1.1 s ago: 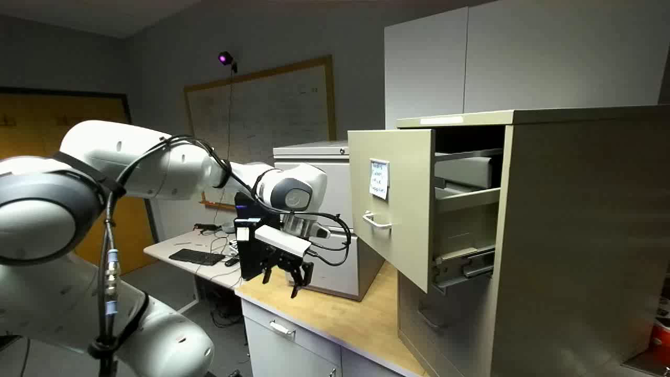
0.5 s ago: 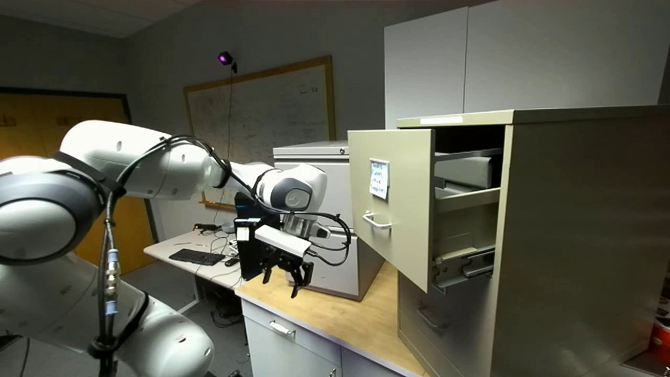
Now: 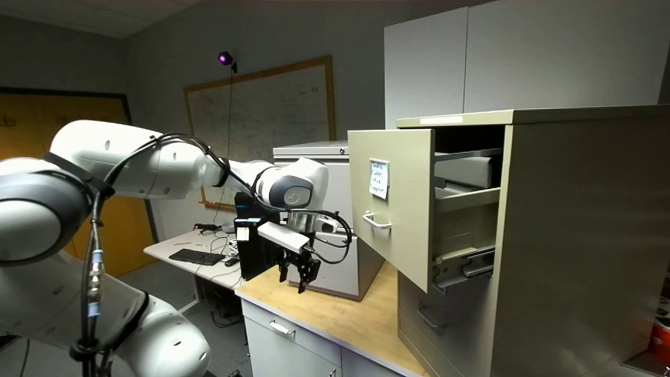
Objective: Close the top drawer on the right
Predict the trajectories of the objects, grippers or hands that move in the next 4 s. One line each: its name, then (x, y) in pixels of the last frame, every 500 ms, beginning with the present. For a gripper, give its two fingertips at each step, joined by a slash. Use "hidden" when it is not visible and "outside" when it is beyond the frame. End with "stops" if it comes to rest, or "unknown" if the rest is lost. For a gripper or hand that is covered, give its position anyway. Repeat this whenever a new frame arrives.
beige filing cabinet drawer with paper note: (421, 200) (421, 200) (421, 200) (421, 200) (426, 199) (431, 198) (439, 197) (443, 196) (449, 194)
gripper: (300, 293)/(282, 282) (310, 270)/(306, 267) (338, 245)/(338, 244) (355, 212)/(355, 212) (359, 195)/(359, 195) (364, 194)/(364, 194) (381, 192)/(381, 192) (389, 190)/(389, 190) (398, 189)/(398, 188)

